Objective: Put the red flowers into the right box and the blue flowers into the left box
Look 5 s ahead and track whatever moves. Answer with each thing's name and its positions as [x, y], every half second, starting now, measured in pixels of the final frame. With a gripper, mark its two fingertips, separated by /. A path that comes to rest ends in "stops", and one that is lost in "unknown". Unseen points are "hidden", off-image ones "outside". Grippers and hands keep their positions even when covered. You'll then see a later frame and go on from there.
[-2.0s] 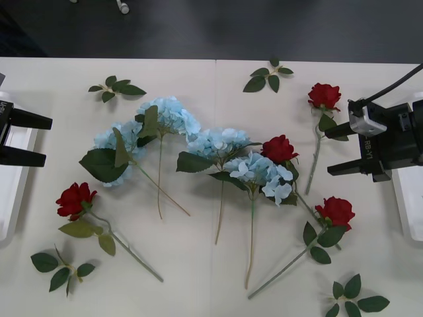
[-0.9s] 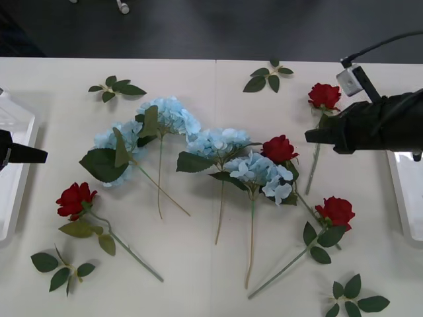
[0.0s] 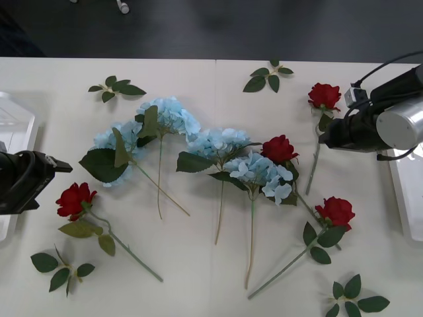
red rose: [322, 125] [322, 125] [322, 125] [312, 129] [361, 113] [416, 86] hidden [422, 127] hidden hidden hidden
red rose: [98, 225] [98, 225] [98, 225] [98, 225] [98, 225] [101, 225] [96, 205] [69, 171] [50, 125] [79, 91] [98, 80]
red rose: [293, 179] [293, 179] [293, 179] [293, 179] [307, 192] stops
left gripper: [71, 169]/[38, 205] [91, 202]/[63, 227] [107, 209]/[83, 238] [122, 219]/[99, 244] [126, 223]/[106, 246] [117, 235]/[113, 240] [110, 219]/[106, 223] [88, 194]/[86, 198] [75, 156]/[75, 160] [103, 129]/[105, 132] [128, 123]/[129, 127]
right gripper: [324, 137]/[319, 139] [327, 143]/[313, 140] [327, 139]/[305, 131] [317, 137]/[313, 136] [371, 125]/[366, 124] outside outside outside outside [375, 127]/[373, 126] [345, 144]/[335, 152]

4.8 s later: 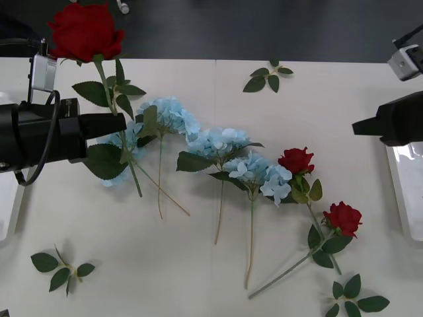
red rose: [98, 78] [99, 82] [109, 83] [126, 80] [143, 77] [161, 73] [182, 66] [238, 64] [364, 53] hidden hidden
left gripper: [124, 121]/[126, 124] [133, 126]/[133, 133] [157, 131]/[157, 139] [169, 130]/[169, 137] [182, 128]/[182, 136] [190, 120]/[190, 142] [191, 105]/[189, 157] [192, 102]/[188, 162] [188, 102]/[189, 157] [163, 105]/[173, 143] [135, 126]/[143, 140]
right gripper: [356, 129]/[352, 128] [329, 167]/[309, 188] [262, 182]/[242, 205] [231, 172]/[217, 190] [200, 163]/[193, 174] [181, 157]/[178, 165] [188, 157]/[185, 164] [239, 151]/[236, 157] [313, 138]/[309, 144] outside outside

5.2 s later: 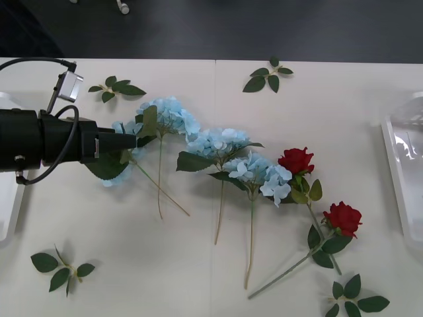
red rose: [305, 193] [305, 193] [305, 193] [305, 193] [305, 193] [305, 193] [305, 193] [305, 193] [312, 180] [320, 162] [329, 135]
red rose: [321, 244] [321, 244] [321, 244] [321, 244] [321, 244] [321, 244] [321, 244] [321, 243] [326, 228] [333, 209] [333, 189]
blue hydrangea: [165, 135] [165, 135] [165, 135] [165, 135] [165, 135] [165, 135] [164, 139] [160, 144] [160, 142] [162, 138] [162, 138]
left gripper: [130, 137]/[136, 141] [141, 173]/[145, 174] [139, 180]/[135, 185] [142, 182]/[131, 192] [153, 176]/[136, 193] [157, 175]/[141, 194] [161, 179]/[146, 197] [157, 188]/[151, 195] [155, 187]/[151, 191] [153, 182]/[149, 187] [153, 172]/[141, 185]
right gripper: outside outside outside [377, 238]/[373, 234] [349, 260]/[344, 251] [337, 270]/[327, 258] [332, 268]/[316, 254] [331, 260]/[319, 249] [333, 243]/[325, 236] [336, 224]/[331, 221] [336, 207]/[331, 204]

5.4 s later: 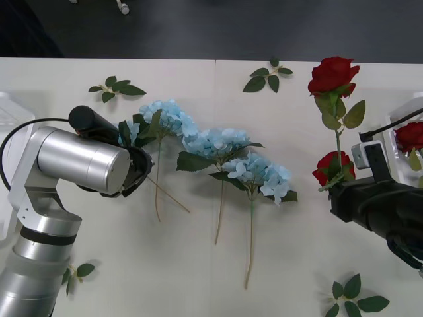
red rose: [337, 114] [362, 94] [315, 137] [297, 140] stops
red rose: [333, 173] [336, 158] [290, 162] [286, 166] stops
blue hydrangea: [128, 158] [128, 159] [126, 161] [126, 163] [126, 143] [98, 114] [20, 96] hidden hidden hidden hidden
left gripper: [153, 163]/[135, 184] [155, 171]/[136, 192] [157, 177]/[141, 194] [151, 186]/[147, 190] [145, 178]/[141, 182] [135, 159]/[132, 162] [44, 144]/[42, 147] outside outside outside outside
right gripper: [335, 193]/[330, 190] [335, 170]/[330, 166] [327, 164]/[321, 153] [324, 164]/[318, 158] [318, 165]/[313, 160] [312, 143]/[307, 139] [329, 155]/[301, 120] [307, 170]/[292, 126] [289, 174]/[283, 132] [283, 182]/[276, 143] [285, 181]/[278, 141]

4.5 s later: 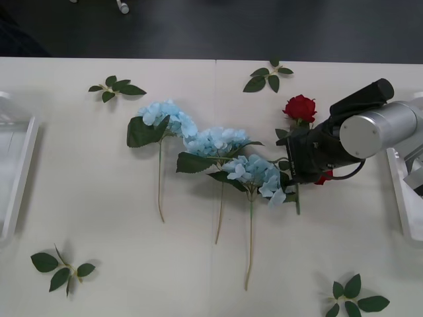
red rose: [286, 166] [286, 166] [285, 163] [284, 161] [283, 160] [287, 153] [289, 153] [289, 155] [289, 155] [289, 157] [289, 164]
blue hydrangea: [162, 139] [162, 139] [162, 139] [162, 139] [162, 139] [164, 139] [164, 139] [163, 138] [125, 122] [43, 117] hidden
left gripper: outside outside outside [111, 159]/[107, 164] [159, 162]/[146, 168] [174, 158]/[148, 162] [166, 161]/[152, 162] [159, 162]/[154, 163] [128, 156]/[122, 157] [87, 149]/[81, 151] outside
right gripper: [283, 182]/[276, 143] [285, 181]/[278, 141] [287, 171]/[283, 152] [288, 163]/[286, 157] [289, 160]/[287, 155] [299, 153]/[297, 148] [305, 155]/[301, 144] [310, 164]/[302, 142] [312, 169]/[298, 137] [298, 166]/[282, 135] [281, 168]/[267, 142]

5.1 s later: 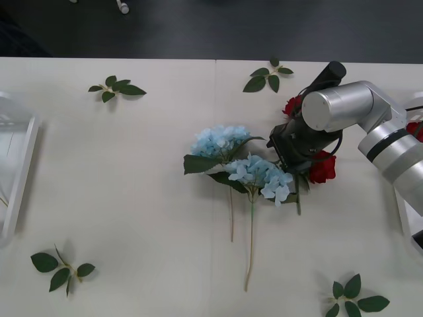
red rose: [290, 166] [288, 166] [288, 168] [286, 164] [295, 159] [320, 143] [351, 126] [387, 109] hidden hidden hidden
blue hydrangea: [221, 162] [221, 162] [221, 162] [221, 165] [224, 164] [230, 162] stops
left gripper: outside outside outside outside outside [79, 170]/[81, 172] [85, 166]/[93, 177] [97, 159]/[114, 185] [95, 151]/[108, 192] [78, 156]/[83, 199] [67, 157]/[70, 201]
right gripper: [281, 168]/[267, 145] [279, 171]/[264, 149] [278, 172]/[264, 153] [274, 168]/[268, 160] [283, 163]/[280, 159] [308, 149]/[304, 144] [342, 138]/[338, 133] [382, 131]/[377, 126] outside outside outside

